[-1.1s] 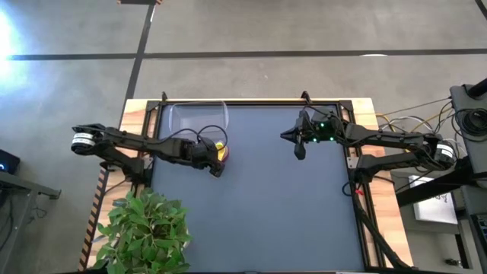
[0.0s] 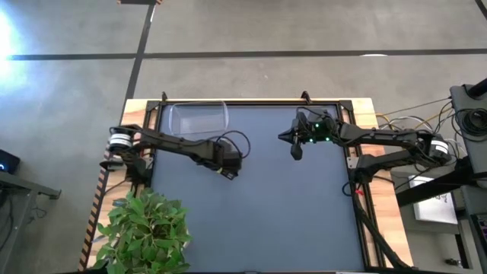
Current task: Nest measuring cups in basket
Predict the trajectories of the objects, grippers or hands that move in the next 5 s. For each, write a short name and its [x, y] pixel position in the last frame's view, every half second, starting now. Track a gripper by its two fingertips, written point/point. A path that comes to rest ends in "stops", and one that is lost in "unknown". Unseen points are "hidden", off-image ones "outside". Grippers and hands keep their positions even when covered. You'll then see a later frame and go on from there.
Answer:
nested measuring cups with yellow cup on top: hidden [223, 149] hidden hidden hidden [199, 114] [200, 117] [201, 121] [200, 125] stops
robot's left gripper: [215, 159]/[225, 166] [214, 162]/[223, 167] [217, 159]/[224, 163] [219, 155]/[224, 158] [204, 140]/[207, 144] [190, 124]/[194, 129] [190, 119]/[192, 123] [190, 125]/[193, 129] [188, 123]/[194, 132] [188, 117]/[193, 125] [185, 130]/[186, 130]
robot's right gripper: [278, 136]/[278, 135] [277, 135]/[278, 135] [277, 135]/[278, 135] [278, 135]/[278, 135] [277, 135]/[277, 134] [276, 133]/[276, 132] [276, 133]/[276, 132] [276, 132]/[276, 132] [276, 132]/[276, 132] [277, 129]/[277, 128] [301, 125]/[301, 124]

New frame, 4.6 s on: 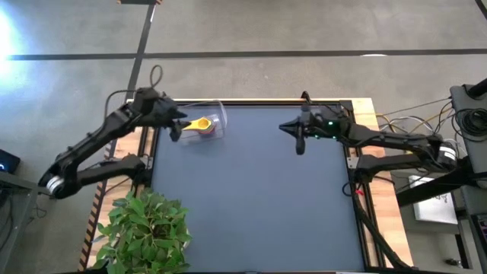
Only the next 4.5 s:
robot's left gripper: [188, 117]/[192, 124] [184, 131]/[184, 132] [181, 137]/[181, 137] [189, 145]/[189, 145] stops
robot's right gripper: [279, 126]/[279, 125] [307, 125]/[307, 125] [319, 132]/[319, 131] [311, 135]/[311, 135] [313, 131]/[314, 131] stops

